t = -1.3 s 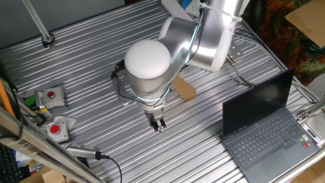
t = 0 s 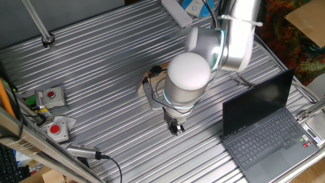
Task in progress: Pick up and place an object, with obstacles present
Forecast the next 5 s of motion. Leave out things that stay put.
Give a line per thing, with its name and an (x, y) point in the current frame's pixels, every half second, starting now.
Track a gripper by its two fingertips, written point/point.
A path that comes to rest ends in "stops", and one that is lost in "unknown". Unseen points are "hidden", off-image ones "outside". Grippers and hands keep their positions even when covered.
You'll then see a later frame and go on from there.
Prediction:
gripper: (172, 130)/(169, 123) (172, 131)/(169, 124) (172, 130)/(169, 123) (172, 130)/(169, 123) (172, 130)/(169, 124) (172, 130)/(169, 123) (172, 130)/(169, 123) (172, 130)/(169, 123) (170, 132)/(168, 126) (169, 134)/(166, 127) (166, 135)/(164, 129)

